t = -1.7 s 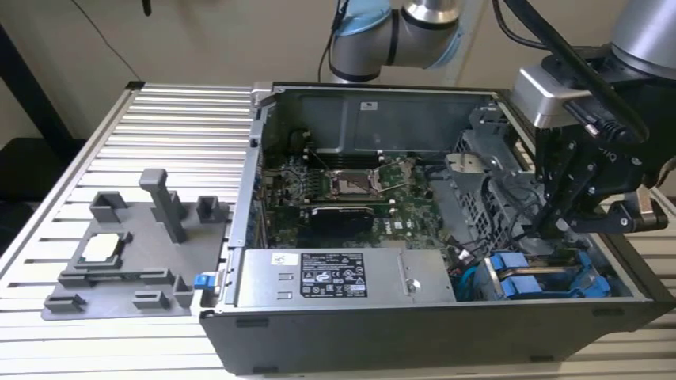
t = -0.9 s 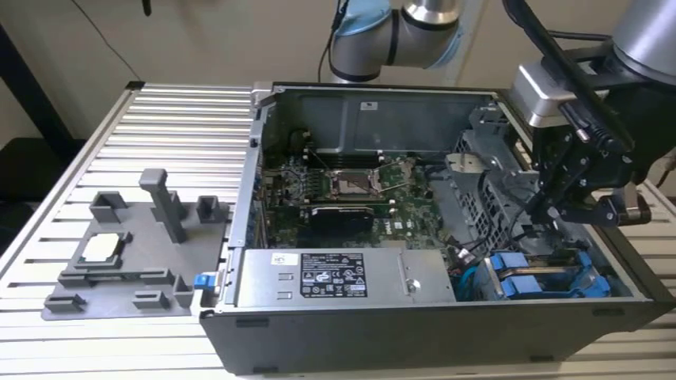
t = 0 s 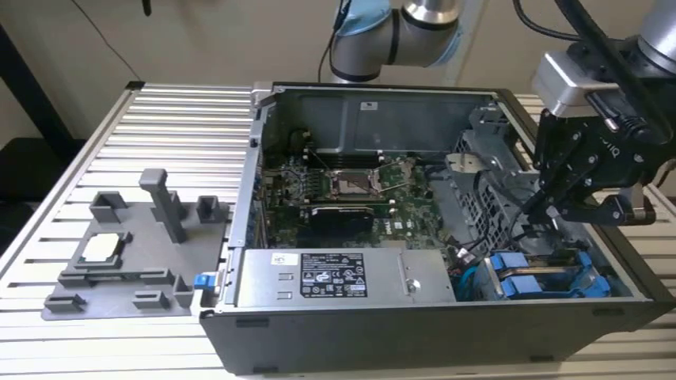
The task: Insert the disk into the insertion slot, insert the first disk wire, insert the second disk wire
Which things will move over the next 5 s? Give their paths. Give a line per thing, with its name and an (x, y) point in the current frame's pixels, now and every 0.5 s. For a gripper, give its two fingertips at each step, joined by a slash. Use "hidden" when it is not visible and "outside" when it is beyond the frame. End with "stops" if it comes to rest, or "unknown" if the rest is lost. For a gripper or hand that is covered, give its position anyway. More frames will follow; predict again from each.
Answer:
black disk cable: (503, 195) (505, 197) (508, 198) (510, 200) (511, 201) (513, 203) (513, 204) (512, 206) stops
gripper: (531, 217)/(533, 222) (535, 218)/(537, 223) (543, 222)/(546, 227) (547, 226)/(549, 231) (547, 226)/(550, 232) (546, 227)/(549, 233) (544, 230)/(547, 236) (544, 232)/(547, 238) (544, 235)/(546, 240) (543, 238)/(546, 244) (541, 241)/(544, 247)

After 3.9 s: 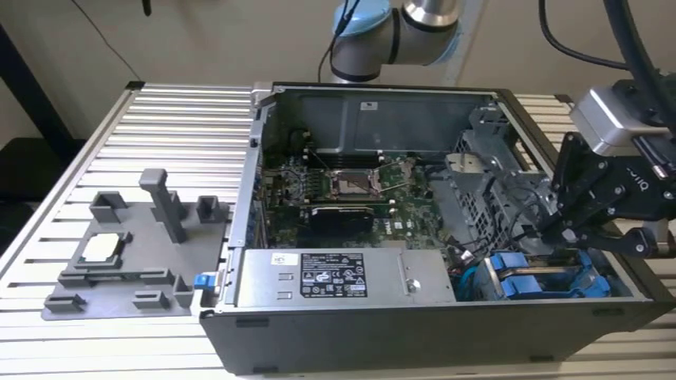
gripper: (544, 234)/(547, 240) (543, 237)/(546, 243) (542, 241)/(544, 246) (540, 244)/(542, 249) (539, 246)/(542, 251) stops

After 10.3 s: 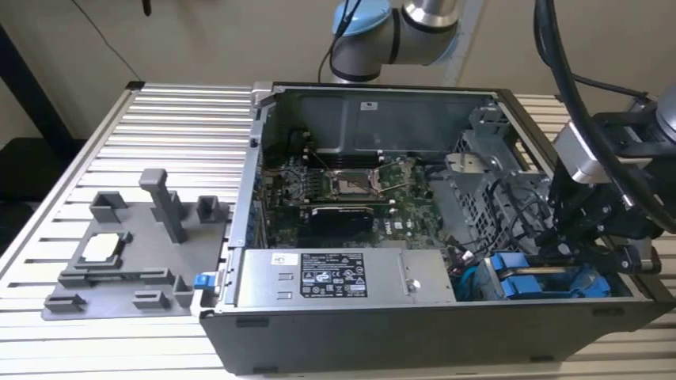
gripper: (542, 247)/(545, 252) (543, 248)/(546, 253) (542, 249)/(544, 254) (541, 250)/(543, 255) (540, 252)/(542, 257) (539, 253)/(542, 259) (537, 248)/(544, 265) (538, 247)/(545, 264) (541, 243)/(549, 259) (549, 234)/(557, 251) (558, 223)/(567, 241)

